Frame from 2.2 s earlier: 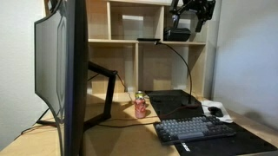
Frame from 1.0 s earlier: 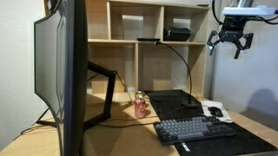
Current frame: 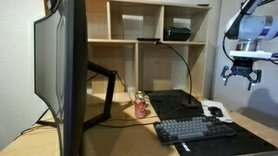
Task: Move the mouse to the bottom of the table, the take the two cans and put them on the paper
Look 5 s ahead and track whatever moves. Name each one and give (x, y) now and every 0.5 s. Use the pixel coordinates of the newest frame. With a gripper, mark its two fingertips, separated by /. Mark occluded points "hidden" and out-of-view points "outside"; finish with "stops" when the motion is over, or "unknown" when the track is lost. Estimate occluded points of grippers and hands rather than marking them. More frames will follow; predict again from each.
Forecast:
black computer mouse: (215, 111) (215, 111) (215, 111) (215, 111) (215, 111) (215, 111) (215, 111) (215, 111) (214, 109) (226, 106) (241, 113)
gripper: (248, 90)/(226, 86) (244, 89)/(224, 85) (236, 94)/(218, 90) (235, 92)/(218, 89) (222, 102)/(207, 101) (223, 107)/(208, 106) (221, 109)/(206, 107) (220, 112)/(207, 110) (218, 111)/(207, 110) (228, 104)/(217, 104) (242, 114)/(231, 114)

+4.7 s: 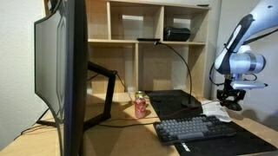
black computer mouse: (232, 105) (246, 118) (254, 125) (252, 127) (251, 130) stops
gripper: (233, 105)/(222, 105) (246, 118)/(235, 118) (256, 127)/(244, 127) (261, 130)/(247, 130) (254, 130)/(238, 128) (252, 125)/(233, 126) (248, 114)/(232, 116) (255, 103)/(238, 104) (224, 104)/(212, 108) (210, 105)/(199, 110) (167, 104)/(158, 109)

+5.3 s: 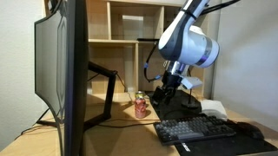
pink soda can: (140, 108) (140, 108) (140, 108) (140, 108) (140, 108) (140, 108) (140, 108) (140, 108) (140, 108) (136, 106) (147, 95)
gripper: (165, 103)/(155, 107) (153, 93)/(141, 94) (151, 91)/(139, 92) (151, 95)/(139, 95) (147, 95)/(135, 94) (147, 98)/(135, 98) (146, 100)/(134, 101) (143, 102)/(134, 103) (143, 102)/(135, 103) (135, 103)/(126, 103) (150, 89)/(141, 87)

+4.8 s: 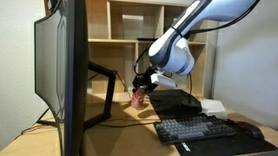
pink soda can: (138, 98) (160, 90) (167, 88) (189, 88) (220, 89) (239, 87) (235, 79) (231, 77) (222, 83) (214, 89) (212, 94)
gripper: (142, 93)/(133, 91) (164, 85)/(154, 83) (172, 84)/(162, 81) (194, 84)/(183, 80) (231, 87)/(220, 82) (245, 86)/(233, 81) (241, 78)/(231, 73) (236, 76)/(226, 72) (222, 78)/(213, 75) (216, 88)/(207, 85) (215, 93)/(207, 90)

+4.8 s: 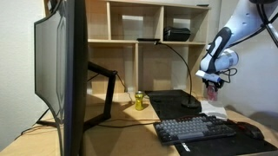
gripper: (216, 90)/(207, 87) (214, 96)/(207, 92) (218, 96)/(207, 92) (225, 87)/(211, 84) (234, 74)/(217, 72) (245, 70)/(226, 68) (225, 77)/(208, 76) (198, 84)/(183, 83) (179, 92)/(165, 93) (165, 90)/(151, 91) (153, 81)/(140, 81)

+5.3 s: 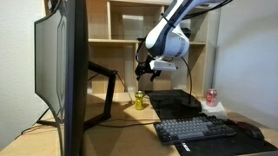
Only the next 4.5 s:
gripper: (150, 80)/(138, 80) (155, 87)/(143, 87) (153, 87)/(141, 87) (154, 93)/(142, 94) (152, 85)/(141, 86) (150, 85)/(138, 87) (142, 86)/(131, 88) (143, 87)/(132, 88) (144, 91)/(133, 92) (145, 91)/(134, 92)

